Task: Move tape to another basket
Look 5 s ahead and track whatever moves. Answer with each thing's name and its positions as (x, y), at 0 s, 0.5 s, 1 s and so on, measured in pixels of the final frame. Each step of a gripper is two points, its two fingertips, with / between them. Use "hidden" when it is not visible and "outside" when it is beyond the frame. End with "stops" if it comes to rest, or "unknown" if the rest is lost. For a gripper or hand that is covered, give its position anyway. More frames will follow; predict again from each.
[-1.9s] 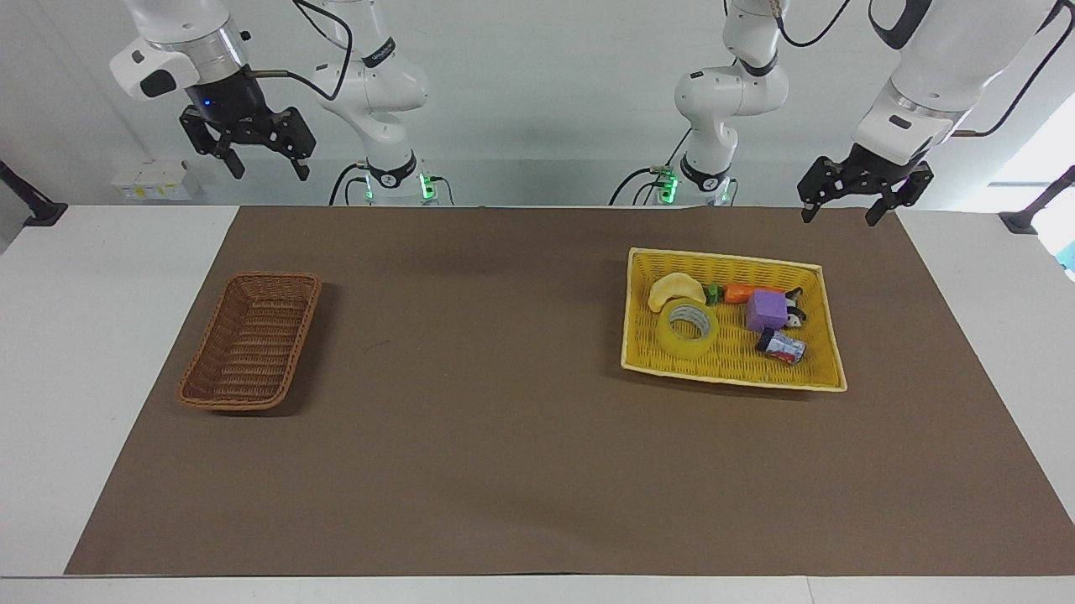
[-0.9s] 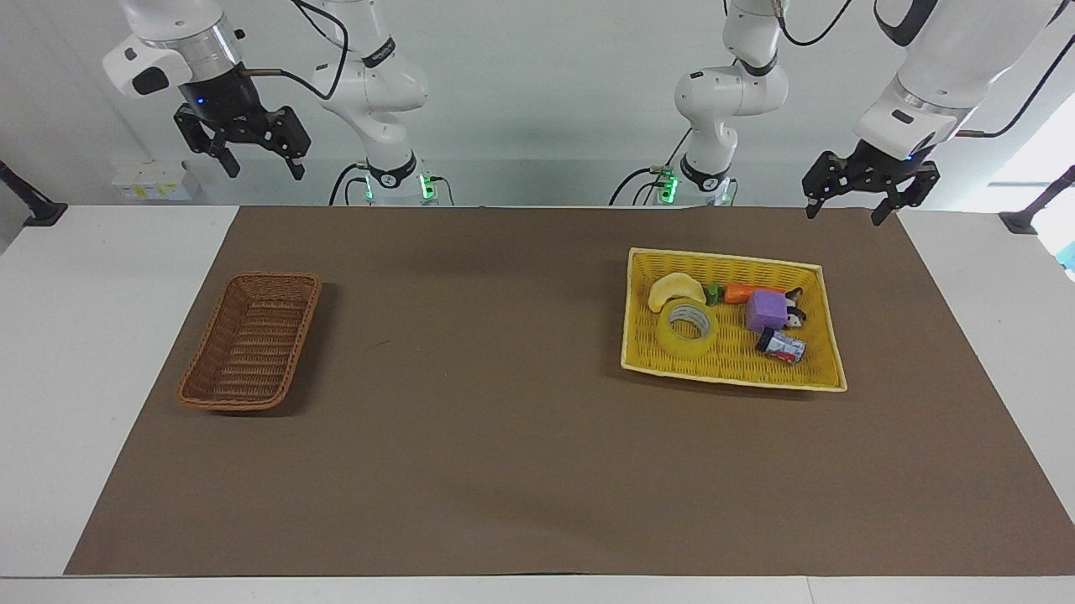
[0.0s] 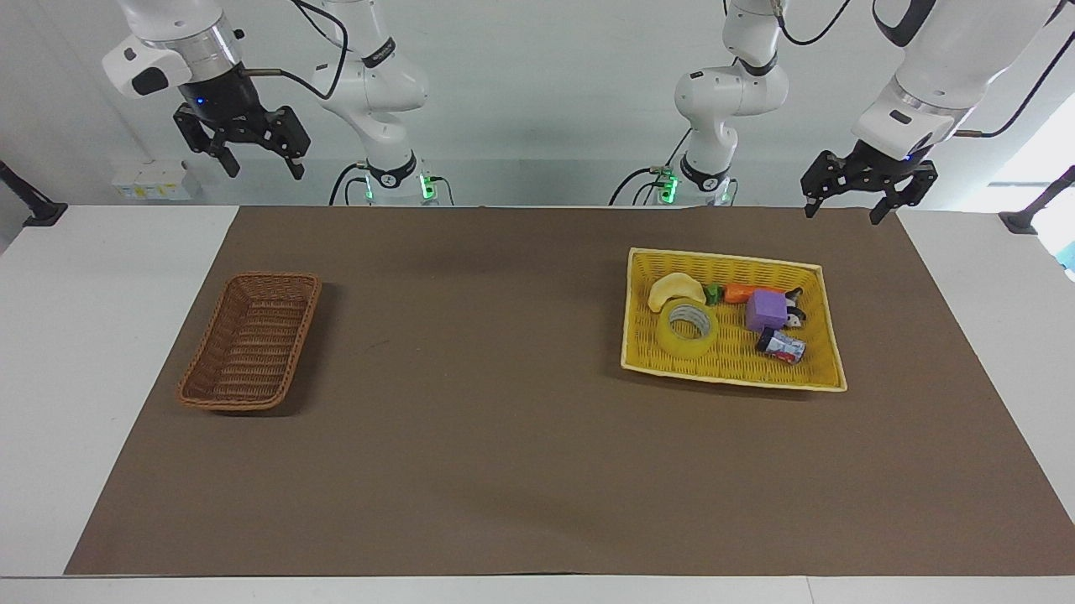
yellow tape roll: (685, 329) (685, 329) (685, 329) (685, 329) (685, 329) (685, 329) (687, 328) (694, 320) (673, 309) (602, 284) (512, 242)
robot's left gripper: (811, 214)/(872, 219) (806, 218)/(866, 223) (798, 227)/(857, 233) (785, 242)/(842, 248) (734, 288)/(784, 296) (697, 329)/(742, 331) (701, 331)/(721, 331) (712, 323)/(722, 323) (699, 314)/(709, 314) (615, 290)/(624, 291) (531, 251)/(540, 253)
robot's right gripper: (237, 172)/(297, 174) (237, 172)/(297, 175) (237, 172)/(297, 175) (238, 173)/(298, 175) (238, 173)/(298, 176) (238, 173)/(298, 176) (239, 173)/(299, 176) (239, 174)/(299, 176) (271, 186)/(327, 182) (341, 224)/(387, 205) (419, 268)/(456, 247)

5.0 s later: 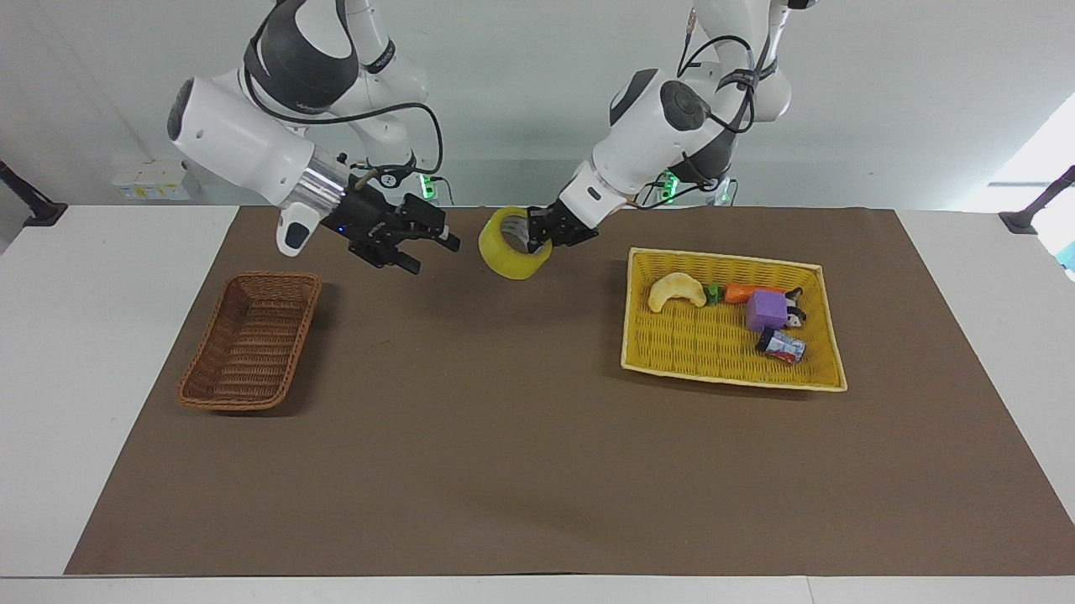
yellow tape roll: (514, 243) (466, 218) (457, 214) (450, 212) (448, 216) (415, 229) (337, 260) (261, 300) (254, 318) stops
robot's left gripper: (534, 253)/(543, 255) (477, 225)/(487, 228) (467, 220)/(477, 223) (466, 221)/(476, 223) (467, 223)/(477, 226) (461, 194)/(498, 203) (540, 210)/(586, 217) (673, 254)/(723, 257) (794, 248)/(851, 249) (800, 235)/(859, 235) (802, 236)/(860, 235)
robot's right gripper: (415, 267)/(452, 247) (420, 262)/(449, 235) (425, 237)/(450, 204) (424, 231)/(446, 199) (438, 228)/(451, 209) (412, 238)/(427, 223) (310, 267)/(325, 257) (240, 307)/(251, 301) (235, 327)/(243, 319) (237, 330)/(246, 321) (244, 331)/(254, 322)

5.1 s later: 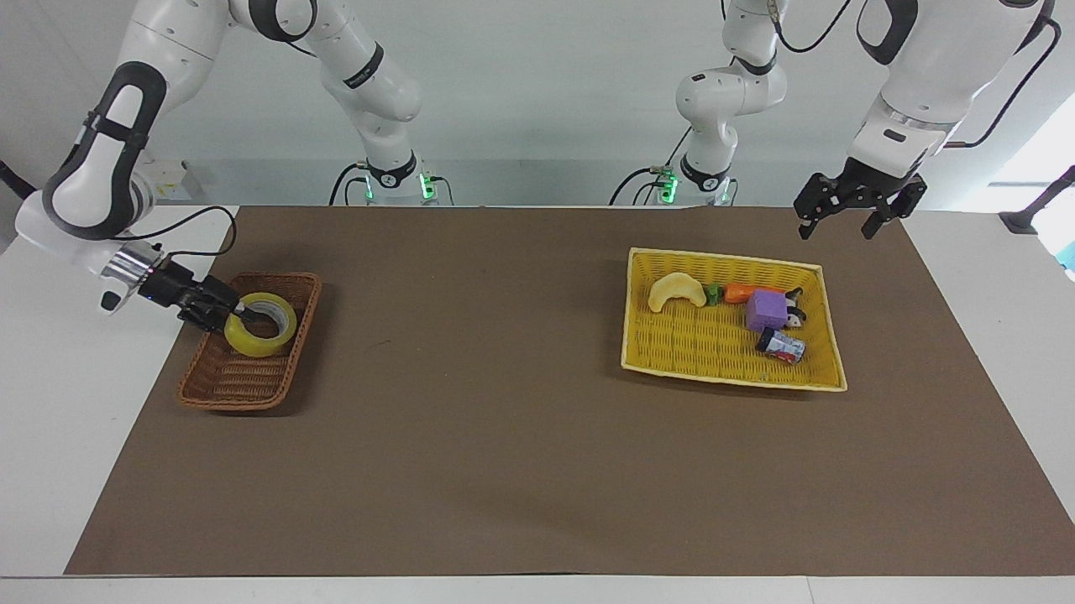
robot's left gripper: (805, 235)/(864, 234) (824, 234)/(882, 232) (837, 234)/(894, 231) stops
robot's right gripper: (242, 332)/(254, 320) (206, 348)/(233, 328) (180, 343)/(230, 331) (209, 322)/(264, 324) (269, 281)/(325, 288) (257, 223)/(315, 231) (236, 174)/(295, 184) (254, 171)/(314, 176) (243, 162)/(303, 166) stops

